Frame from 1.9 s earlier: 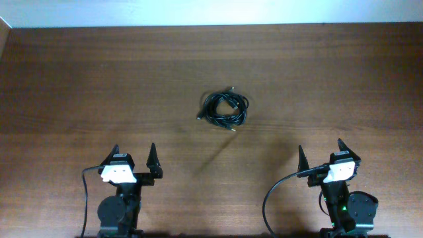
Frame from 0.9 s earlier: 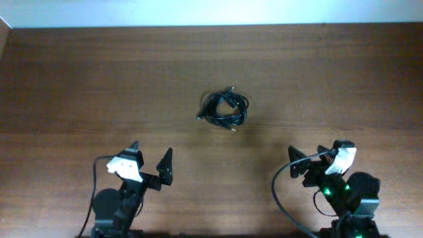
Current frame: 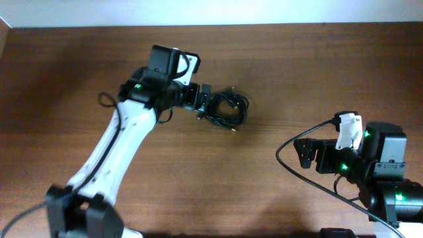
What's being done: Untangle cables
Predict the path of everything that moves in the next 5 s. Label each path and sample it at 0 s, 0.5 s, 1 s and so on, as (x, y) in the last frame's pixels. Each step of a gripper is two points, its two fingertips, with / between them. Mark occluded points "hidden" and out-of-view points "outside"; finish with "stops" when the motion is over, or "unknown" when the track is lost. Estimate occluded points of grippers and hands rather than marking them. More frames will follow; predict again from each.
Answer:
long black cable: (225, 109) (225, 109) (225, 109) (225, 109) (225, 109) (225, 109) (224, 109) (224, 108) (225, 108) (228, 98) (214, 105)
short black cable: (225, 108) (225, 108) (225, 108) (225, 108) (225, 108) (225, 108) (224, 108) (225, 108) (225, 108) (225, 109) (211, 122)
short black cable: (225, 110) (225, 110) (225, 110) (225, 110) (225, 110) (224, 110) (223, 110) (224, 110) (225, 109) (225, 110) (209, 119)
robot's left gripper: (178, 88)/(208, 95) (195, 100)/(222, 109) (199, 77)/(226, 88) (205, 99)/(222, 112) (195, 85)/(214, 98) (202, 93)/(215, 101) (206, 100)/(213, 104) (204, 95)/(212, 100) (210, 100)/(210, 100) (213, 75)/(213, 75) (196, 59)/(196, 59)
robot's right gripper: (296, 142)/(328, 142) (296, 143)/(327, 143) (296, 143)/(327, 143) (296, 143)/(325, 144) (296, 143)/(325, 144) (296, 144)/(325, 144) (296, 144)/(324, 144) (297, 144)/(325, 144) (297, 144)/(325, 144) (297, 143)/(325, 143) (275, 152)/(302, 147)

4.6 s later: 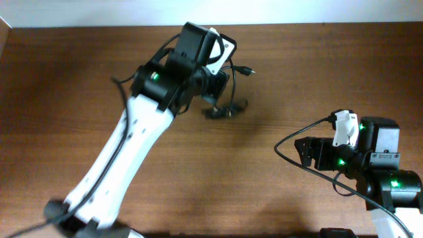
long black cable: (229, 96) (210, 107) (191, 118) (183, 124) (181, 126) (180, 127) (185, 123) (191, 112) (194, 90) (213, 63) (200, 94)
short black cable: (225, 109) (208, 126) (191, 142) (183, 149) (181, 149) (181, 149) (186, 144) (192, 135) (258, 111) (367, 91) (361, 126)
short black cable: (225, 110) (205, 121) (186, 131) (178, 138) (177, 141) (176, 144) (182, 141) (190, 129) (232, 110) (317, 92) (322, 132)
robot's left gripper: (216, 77)/(216, 77) (197, 58)/(197, 58) (183, 32)/(183, 32) outside (173, 3)/(173, 3) (171, 6)/(171, 6) outside outside outside (11, 12)/(11, 12) (27, 10)/(27, 10)
robot's right gripper: (297, 143)/(325, 143) (255, 156)/(280, 145) (224, 137)/(252, 122) (197, 157)/(220, 137) (185, 150)/(213, 134) (189, 159)/(210, 137) (197, 161)/(213, 135) (205, 152)/(205, 152) (264, 89)/(264, 89) outside outside

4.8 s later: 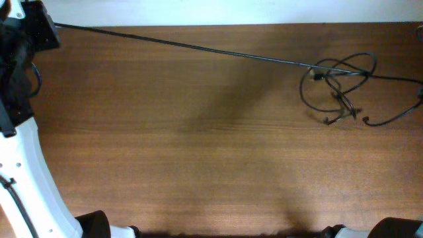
long black cable: (221, 58) (169, 147) (173, 147) (178, 147) (178, 147) (178, 147) (178, 147) (193, 109) (203, 92) (202, 100) (202, 100)
short black cable: (377, 93) (338, 177) (338, 177) (338, 177) (338, 177) (338, 177) (338, 177) (333, 113) (334, 63) hidden hidden
short black cable: (334, 91) (305, 193) (305, 193) (305, 193) (305, 193) (305, 193) (305, 193) (302, 144) (300, 116) stops
robot's left gripper: (30, 10)/(30, 10) outside (39, 2)/(39, 2) (54, 3)/(54, 3) (51, 4)/(51, 4) (46, 6)/(46, 6) (48, 8)/(48, 8) (48, 10)/(48, 10) (48, 11)/(48, 11) (44, 11)/(44, 11) (45, 13)/(45, 13)
robot's right gripper: (422, 92)/(422, 92) (407, 88)/(407, 88) (311, 129)/(351, 130) outside (315, 75)/(356, 71) (312, 128)/(337, 152) (287, 157)/(306, 179) (297, 107)/(297, 107) outside outside outside

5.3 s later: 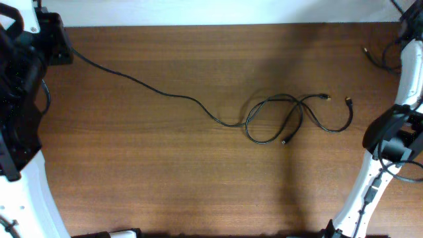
long black cable: (202, 100) (202, 100) (203, 100) (207, 99) (213, 96) (219, 92) (221, 91) (221, 91) (221, 91) (221, 92) (218, 82)
short black cable: (391, 59) (375, 71) stops
short black cable: (299, 116) (299, 116) (299, 116) (299, 116) (299, 116) (299, 116) (299, 116) (299, 116) (299, 116) (297, 117) (300, 80)
robot's left gripper: (45, 13)/(45, 13) (48, 17)/(48, 17) (34, 7)/(34, 7) (115, 43)/(115, 43) (127, 38)/(127, 38) (127, 43)/(127, 43) (128, 43)/(128, 43) (128, 46)/(128, 46) stops
robot's right gripper: outside (394, 12)/outside (310, 49)/(348, 55) (287, 61)/(324, 61) (243, 95)/(272, 88) (254, 69)/(270, 94) (254, 92)/(265, 118) (253, 92)/(259, 108) (258, 93)/(263, 107) (261, 103)/(261, 103) (270, 49)/(270, 49)

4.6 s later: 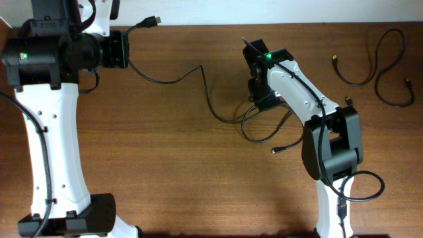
long black cable: (221, 92) (217, 79) (213, 72) (209, 73) (206, 74) (211, 104) (216, 120) stops
short black cable: (296, 118) (302, 67) (314, 41) (335, 53) (356, 65) (363, 152) (365, 195) (365, 195) (375, 185) (389, 173) (402, 161)
robot's left gripper: (128, 47)/(128, 47) (128, 47)/(128, 47) (126, 47)/(126, 47) (111, 25)/(111, 25) (64, 31)/(64, 31) (63, 33)/(63, 33) (73, 31)/(73, 31) (79, 30)/(79, 30) stops
robot's right gripper: (261, 103)/(261, 103) (284, 19)/(285, 19) outside outside (399, 21)/(399, 21) outside (395, 116)/(413, 151) (378, 144)/(385, 175) (374, 162)/(376, 187) (377, 184)/(377, 185) outside

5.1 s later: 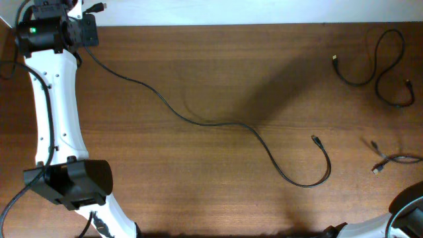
long black cable: (218, 122) (218, 122) (218, 122) (218, 122) (214, 121) (229, 83) (253, 39) (262, 64) (263, 78) (260, 80) (259, 81)
short black cable: (405, 159) (403, 152) (402, 147) (401, 147) (398, 147) stops
robot's left gripper: (80, 31)/(80, 31) (80, 31)/(80, 31) (84, 30)/(84, 30) (88, 30)/(88, 30) (88, 30)/(88, 30) (120, 26)/(120, 26) (165, 31)/(165, 31) (198, 37)/(198, 37) (182, 15)/(218, 23) outside (93, 10)/(134, 6)
robot's right gripper: outside (362, 53)/(398, 65) (259, 126)/(277, 106) (258, 147)/(273, 136) (243, 143)/(243, 143) (307, 53)/(307, 53) outside (295, 39)/(296, 39) (275, 40)/(303, 39) (206, 134)/(221, 113) (215, 158)/(215, 135)

